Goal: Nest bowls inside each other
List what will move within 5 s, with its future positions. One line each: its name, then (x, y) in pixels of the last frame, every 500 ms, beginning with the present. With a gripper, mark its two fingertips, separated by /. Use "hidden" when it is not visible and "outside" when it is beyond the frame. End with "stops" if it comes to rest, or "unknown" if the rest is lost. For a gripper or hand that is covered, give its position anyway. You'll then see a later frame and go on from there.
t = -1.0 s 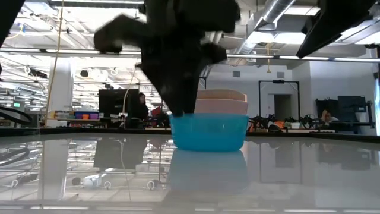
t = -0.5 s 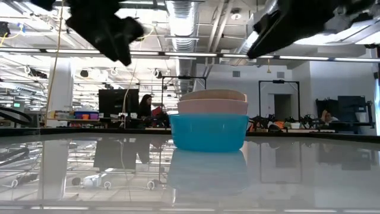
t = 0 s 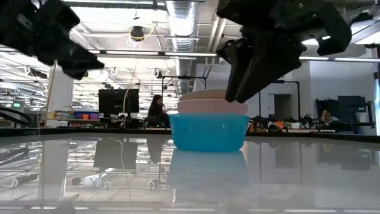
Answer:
translucent blue bowl: (209, 132) (210, 133) (222, 107) (215, 85) (211, 77) (212, 88) hidden hidden hidden hidden hidden
robot's left gripper: (104, 66)/(98, 61) (95, 88)/(90, 85) (92, 98)/(87, 97) (87, 108)/(81, 108) stops
robot's right gripper: (242, 99)/(231, 98) (245, 140)/(232, 136) (240, 111)/(239, 111) (210, 49)/(210, 49) (205, 80)/(205, 80) (207, 90)/(207, 90) (206, 95)/(207, 95) (208, 89)/(211, 88) (233, 57)/(233, 60) (276, 50)/(273, 54) (284, 45)/(278, 51)

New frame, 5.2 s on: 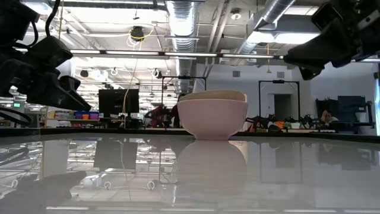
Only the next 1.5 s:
robot's right gripper: (288, 55)/(283, 60) (297, 69)/(296, 69) (303, 81)/(303, 81) (306, 83)/(305, 83)

